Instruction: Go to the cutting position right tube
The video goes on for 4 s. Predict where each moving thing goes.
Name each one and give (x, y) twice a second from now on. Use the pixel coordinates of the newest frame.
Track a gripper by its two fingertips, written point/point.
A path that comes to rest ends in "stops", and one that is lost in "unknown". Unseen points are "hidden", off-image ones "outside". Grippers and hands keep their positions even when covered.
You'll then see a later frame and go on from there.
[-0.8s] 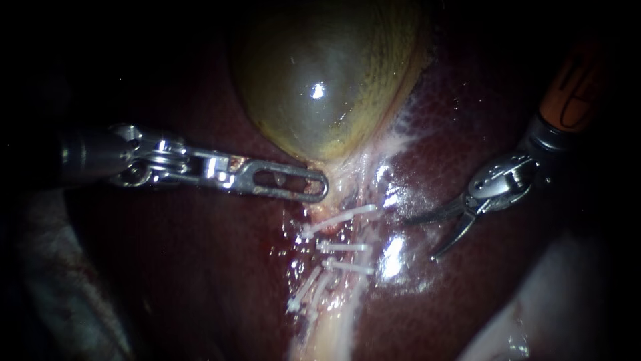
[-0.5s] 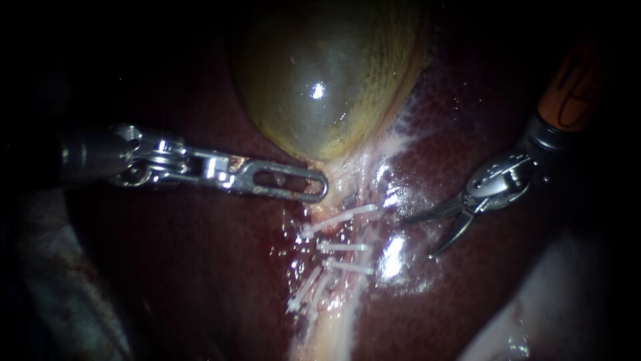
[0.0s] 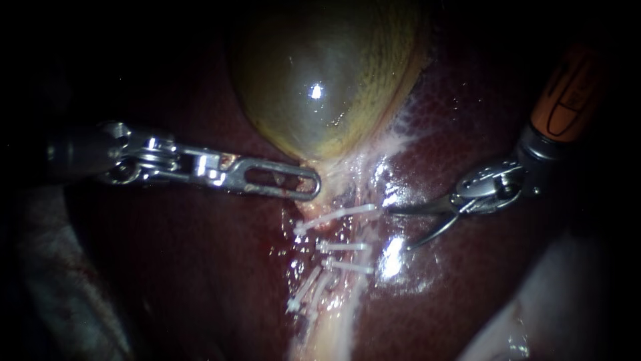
white surgical clip: (317, 223) (304, 227) (292, 224) (292, 228) (292, 232) stops
left gripper: (319, 183)/(317, 188) (307, 190)/(304, 194) (294, 186)/(291, 190) (294, 190)/(291, 194) (295, 194)/(292, 198) stops
right gripper: (382, 210)/(408, 250) (363, 211)/(378, 248) (356, 217)/(366, 255) (346, 220)/(350, 255) (339, 224)/(338, 255) (333, 228)/(328, 256) (328, 231)/(320, 256) stops

